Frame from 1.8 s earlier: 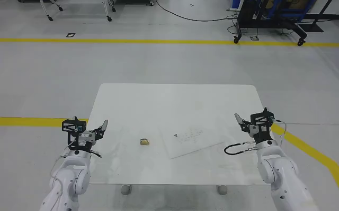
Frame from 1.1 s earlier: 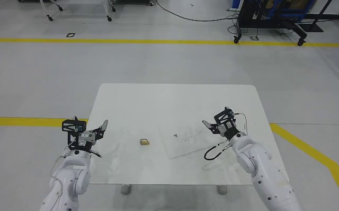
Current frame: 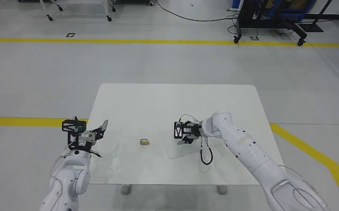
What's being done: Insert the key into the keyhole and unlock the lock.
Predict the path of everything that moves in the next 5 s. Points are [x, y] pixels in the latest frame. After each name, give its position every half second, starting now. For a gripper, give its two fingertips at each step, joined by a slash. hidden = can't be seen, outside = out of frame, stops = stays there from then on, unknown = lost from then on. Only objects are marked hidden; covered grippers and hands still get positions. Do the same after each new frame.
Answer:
small silver key: [175, 136] hidden hidden hidden [176, 123] [179, 125] [180, 123] [181, 118] [184, 118] [181, 120] [180, 115]
white sheet of paper: [190, 136] [190, 136] [190, 130] [191, 128] [192, 127] [195, 129] [195, 130] [196, 135] stops
robot's left gripper: [76, 118]/[110, 121] [76, 118]/[110, 121] [76, 118]/[110, 121] [76, 118]/[110, 121] [82, 112]/[116, 119] [139, 103]/[162, 123] [154, 107]/[173, 128] [155, 108]/[173, 128] [137, 99]/[160, 114] [139, 100]/[161, 116] [155, 108]/[162, 116]
robot's right gripper: [179, 146]/[179, 124] [175, 139]/[175, 134] [173, 129]/[173, 129] [174, 123]/[174, 123] [173, 123]/[173, 123] [178, 126]/[178, 126] [179, 122]/[179, 122] [180, 119]/[180, 119] [186, 118]/[186, 118] [185, 119]/[185, 118] [182, 113]/[182, 113]

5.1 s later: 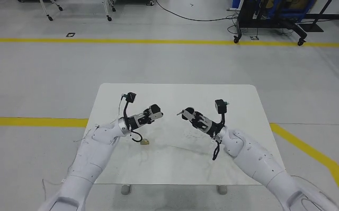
small silver key: [180, 113] [176, 117] [174, 116] [173, 115] [175, 119] [176, 122] [178, 126] [179, 130] [180, 133] [184, 130] [187, 128]
robot's left gripper: [159, 108]/[161, 114] [166, 106]/[165, 116] [172, 112]/[171, 117] [173, 115]/[173, 116] [171, 113]/[171, 113] [173, 115]/[173, 116] [179, 130]/[179, 130] [180, 133]/[180, 133] [180, 134]/[180, 134] [174, 123]/[176, 129] [163, 113]/[170, 121]
robot's right gripper: [183, 112]/[183, 111] [179, 114]/[179, 114] [176, 114]/[176, 114] [175, 113]/[174, 113] [175, 115]/[174, 112] [177, 122]/[177, 113] [184, 135]/[186, 126] [180, 135]/[181, 132] [180, 134]/[180, 134] [183, 131]/[183, 131] [187, 128]/[187, 128]

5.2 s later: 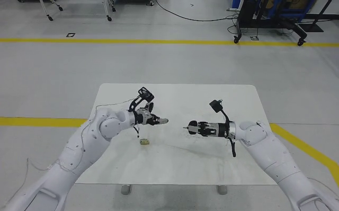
small silver key: [187, 128] [187, 128] [187, 128] [187, 128] [187, 128] [185, 126] [184, 122] [183, 116] [181, 112] stops
brass padlock: [145, 142] [145, 142] [145, 142] [144, 141] [149, 136] [156, 124] [160, 116] [161, 115] [163, 112] [167, 113] [171, 113]
robot's left gripper: [153, 106]/[169, 122] [143, 121]/[149, 150] [145, 134]/[147, 147] [145, 142]/[146, 143] [149, 136]/[149, 136] [160, 115]/[160, 115] [162, 107]/[162, 107] [162, 107]/[162, 107] [167, 106]/[167, 106] [173, 114]/[173, 114] [174, 108]/[174, 108]
robot's right gripper: [187, 128]/[187, 128] [187, 128]/[187, 128] [187, 128]/[187, 128] [187, 128]/[187, 128] [187, 128]/[187, 128] [187, 128]/[187, 128] [183, 119]/[183, 119] [182, 116]/[182, 116] [183, 112]/[183, 112] stops

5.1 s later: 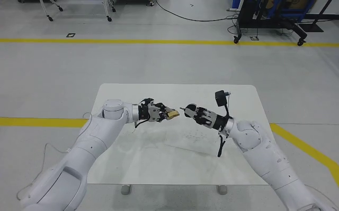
small silver key: [183, 109] [189, 117] [182, 119] hidden hidden hidden hidden hidden hidden hidden hidden
robot's left gripper: [176, 111]/[176, 111] [178, 115]/[178, 115] stops
robot's right gripper: [184, 110]/[184, 110] [189, 118]/[189, 117] [182, 122]/[182, 122] [179, 123]/[179, 123] [178, 123]/[178, 123] [178, 123]/[178, 123] [178, 121]/[178, 121] stops

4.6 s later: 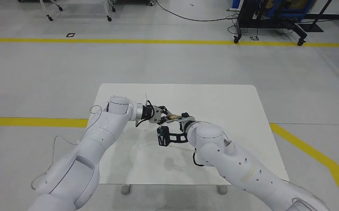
small silver key: hidden hidden hidden hidden hidden [178, 114] [181, 111] [184, 107] [184, 108] [185, 114] [186, 117]
brass padlock: [173, 117] [172, 117] [172, 118] [173, 116] [174, 112] [175, 109] [176, 107] [177, 105] [177, 106] [179, 112] [180, 115]
robot's left gripper: [176, 116]/[176, 116] [176, 117]/[176, 117] [177, 117]/[177, 117] [177, 116]/[177, 115] [177, 107]/[177, 106] [179, 107]/[179, 107] [178, 104]/[178, 104] [177, 104]/[177, 103] [177, 105]/[177, 105] [179, 110]/[179, 110] [180, 113]/[180, 113]
robot's right gripper: [180, 119]/[180, 119] [179, 120]/[179, 119] [177, 120]/[176, 119] [178, 134]/[178, 103] [175, 136]/[180, 115] [174, 120]/[174, 120] [174, 118]/[174, 117] [189, 117]/[195, 104] [185, 115]/[189, 106] [189, 119]/[191, 109] [187, 121]/[187, 114]

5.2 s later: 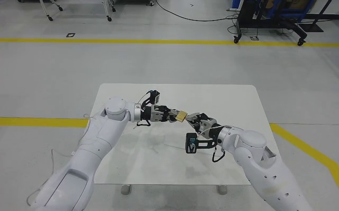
small silver key: [186, 118] [185, 119] [184, 118] [185, 118] [184, 119] [184, 120] [184, 118] [180, 116] [180, 117] [181, 117] [183, 126]
brass padlock: [180, 116] [180, 116] [179, 114] [179, 114] [178, 115] [178, 114] [178, 112] [177, 109] [177, 110] [178, 110] [180, 120]
robot's left gripper: [180, 114]/[180, 113] [180, 114]/[180, 114] [180, 111]/[180, 110] [180, 111]/[180, 111] [180, 112]/[180, 112] [180, 111]/[180, 111] [179, 107]/[179, 107] [177, 103]/[177, 103] [178, 103]/[178, 103] [179, 105]/[179, 105] [179, 109]/[179, 109]
robot's right gripper: [187, 120]/[188, 116] [187, 118]/[187, 118] [185, 120]/[185, 118] [186, 119]/[187, 115] [183, 122]/[185, 118] [183, 121]/[183, 121] [184, 120]/[186, 115] [180, 129]/[189, 115] [177, 124]/[184, 115] [183, 117]/[183, 117] [190, 115]/[195, 110]

